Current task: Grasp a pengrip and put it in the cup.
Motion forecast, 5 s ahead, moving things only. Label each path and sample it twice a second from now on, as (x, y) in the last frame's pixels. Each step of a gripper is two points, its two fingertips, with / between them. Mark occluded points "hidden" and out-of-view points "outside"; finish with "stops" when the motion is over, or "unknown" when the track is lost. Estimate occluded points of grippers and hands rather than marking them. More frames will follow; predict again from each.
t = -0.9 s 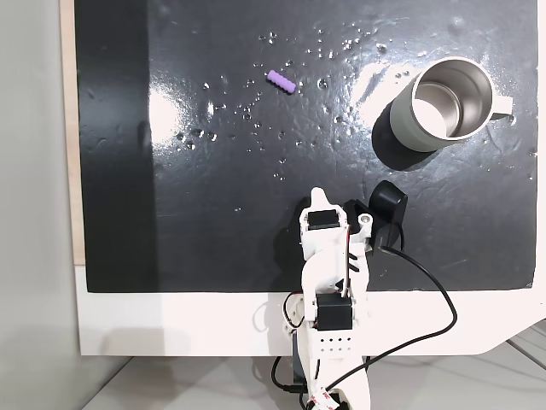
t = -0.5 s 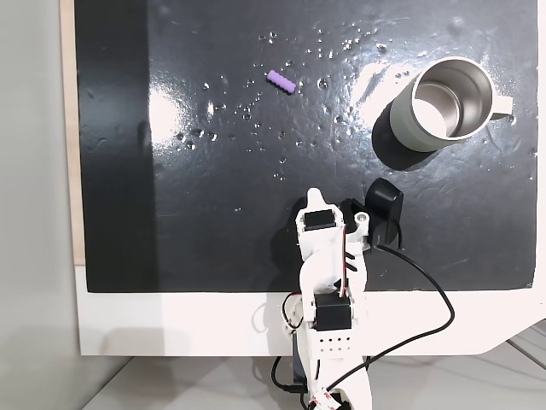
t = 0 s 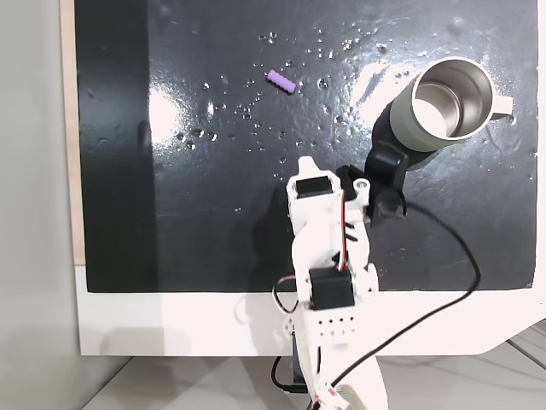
purple pen grip: (282, 82) (282, 82) (282, 82) (282, 82) hidden hidden hidden hidden (444, 93) (465, 81) (429, 127)
gripper: (310, 157)/(310, 157) (305, 114)/(305, 114) (304, 103)/(304, 102) (304, 97)/(309, 87) (287, 93)/(295, 68) (284, 96)/(292, 71) (284, 103)/(285, 102) (336, 88)/(336, 87) (455, 92)/(455, 91) (477, 79)/(478, 71) (482, 81)/(489, 36)

